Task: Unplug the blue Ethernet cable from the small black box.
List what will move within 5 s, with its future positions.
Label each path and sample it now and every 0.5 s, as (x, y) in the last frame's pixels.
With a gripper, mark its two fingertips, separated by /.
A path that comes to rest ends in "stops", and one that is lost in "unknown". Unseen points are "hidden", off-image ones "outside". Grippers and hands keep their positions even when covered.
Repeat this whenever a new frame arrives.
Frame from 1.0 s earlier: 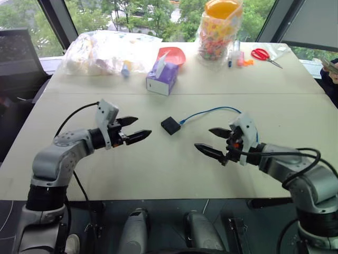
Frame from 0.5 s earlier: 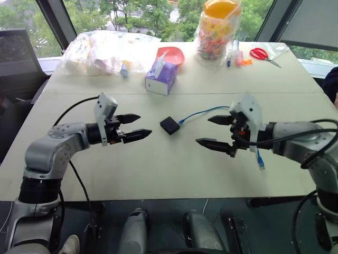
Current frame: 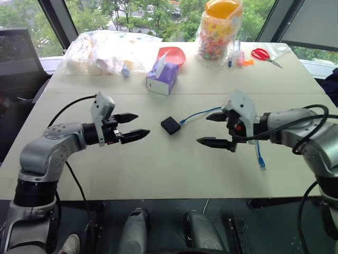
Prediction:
small black box: (170, 125) (170, 125) (167, 125) (165, 126) (175, 107) (176, 99) (171, 102) (165, 108) (154, 116) (147, 114) (146, 117)
blue Ethernet cable: (232, 125) (232, 125) (230, 125) hidden (234, 120) (233, 120) (231, 121) (228, 123) (218, 130) (216, 131) (220, 136)
left gripper: (139, 116)/(151, 131) (138, 116)/(151, 131) (131, 119)/(146, 134) (128, 120)/(144, 135) (135, 107)/(151, 118) (154, 97)/(168, 109) (164, 97)/(178, 110) (168, 105)/(173, 111) (156, 111)/(158, 119) (150, 109)/(152, 117) (148, 112)/(150, 120)
right gripper: (205, 119)/(196, 140) (195, 112)/(189, 132) (181, 115)/(182, 131) (175, 121)/(177, 127) (184, 108)/(184, 111) (188, 98)/(185, 101) (185, 101)/(182, 104) (183, 101)/(178, 109) (184, 97)/(174, 123) (166, 108)/(164, 133) (164, 116)/(164, 129)

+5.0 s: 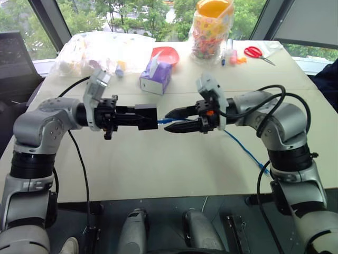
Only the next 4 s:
small black box: (146, 117) (146, 117) (146, 117) (147, 118) (147, 118) (146, 119) (142, 121) (162, 118) (165, 119)
blue Ethernet cable: (220, 136) (222, 138) (222, 137) (222, 138) (222, 138) (221, 138) (232, 133) (237, 128) (238, 129)
left gripper: (148, 112)/(150, 120) (148, 112)/(150, 121) (148, 112)/(150, 120) (149, 113)/(151, 121) (149, 113)/(151, 121) (148, 114)/(150, 122) (143, 116)/(145, 123) (163, 115)/(168, 121) (168, 116)/(172, 122)
right gripper: (164, 116)/(164, 129) (165, 121)/(164, 125) (164, 119)/(162, 133) (163, 121)/(162, 125) (163, 121)/(162, 125) (162, 122)/(161, 126) (180, 109)/(178, 113) (197, 104)/(196, 107) (205, 98)/(201, 100)

